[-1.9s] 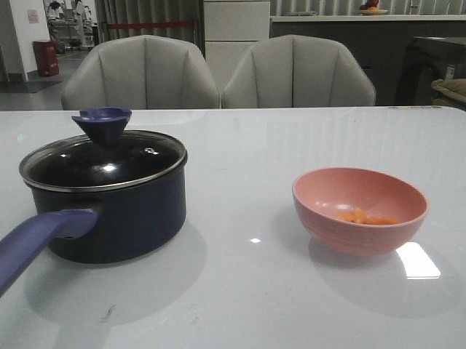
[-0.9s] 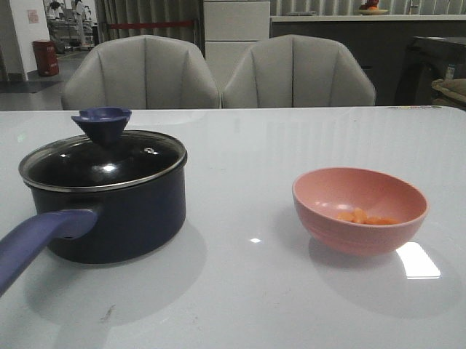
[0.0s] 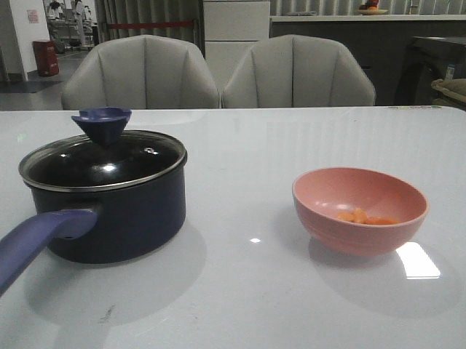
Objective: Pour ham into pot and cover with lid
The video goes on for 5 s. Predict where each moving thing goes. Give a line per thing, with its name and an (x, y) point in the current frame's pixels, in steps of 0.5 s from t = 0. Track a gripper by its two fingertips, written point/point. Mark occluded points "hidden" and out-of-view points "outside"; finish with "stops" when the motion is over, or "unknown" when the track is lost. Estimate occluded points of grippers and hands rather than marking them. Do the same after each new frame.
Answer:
glass lid with blue knob: (103, 155) (103, 155) (103, 155) (103, 155) (103, 155) (103, 155) (103, 155) (103, 155) (86, 141) (56, 115) (27, 90)
left gripper: outside outside outside outside (38, 69)/(113, 67) (72, 114)/(145, 115) (71, 135)/(146, 136) (74, 139)/(141, 139) (61, 125)/(118, 126) (36, 100)/(86, 100) (11, 74)/(54, 74)

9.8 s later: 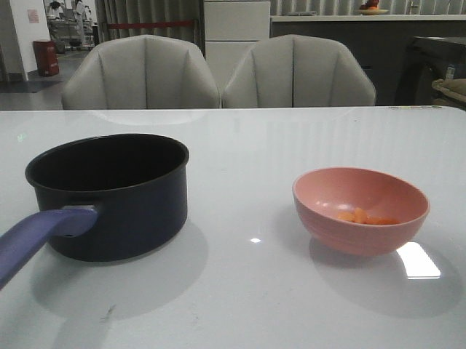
pink bowl: (360, 211) (360, 211) (356, 205) (350, 188) (243, 78) (156, 48) (127, 47) (109, 55) (136, 79) (296, 107) (370, 187)
orange ham slices: (366, 220) (366, 220) (362, 214) (356, 197) (247, 105) (165, 88) hidden hidden hidden hidden hidden
right gripper: outside (399, 186)/(446, 186) (387, 204)/(412, 206) (380, 189)/(399, 190) (275, 70)/(293, 73) (168, 49)/(184, 56) (141, 72)/(157, 77) (135, 83)/(150, 87) (180, 78)/(196, 81) (323, 106)/(342, 108) (400, 178)/(422, 180)

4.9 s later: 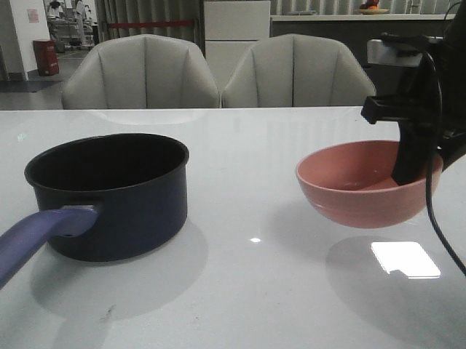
pink bowl: (369, 184) (372, 204) (374, 216) stops
right gripper: (400, 181)/(421, 183) (396, 162)/(430, 161) (415, 101)/(448, 98) (447, 25)/(465, 22) outside outside outside outside outside outside outside

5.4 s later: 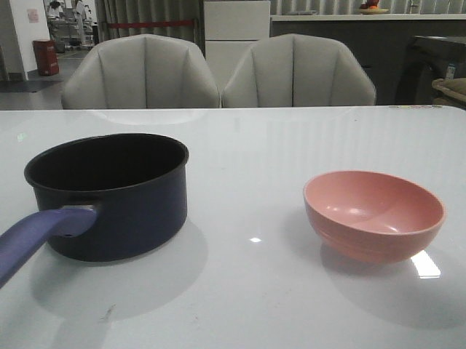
glass lid with blue knob: hidden (62, 108) (81, 123) (96, 136) (99, 145) (103, 151) stops
left gripper: outside (31, 86)/(87, 87) (53, 100)/(108, 101) (70, 115)/(124, 115) (76, 124)/(129, 125) (79, 129)/(136, 129) (53, 94)/(113, 95) (2, 20)/(60, 22) outside outside outside

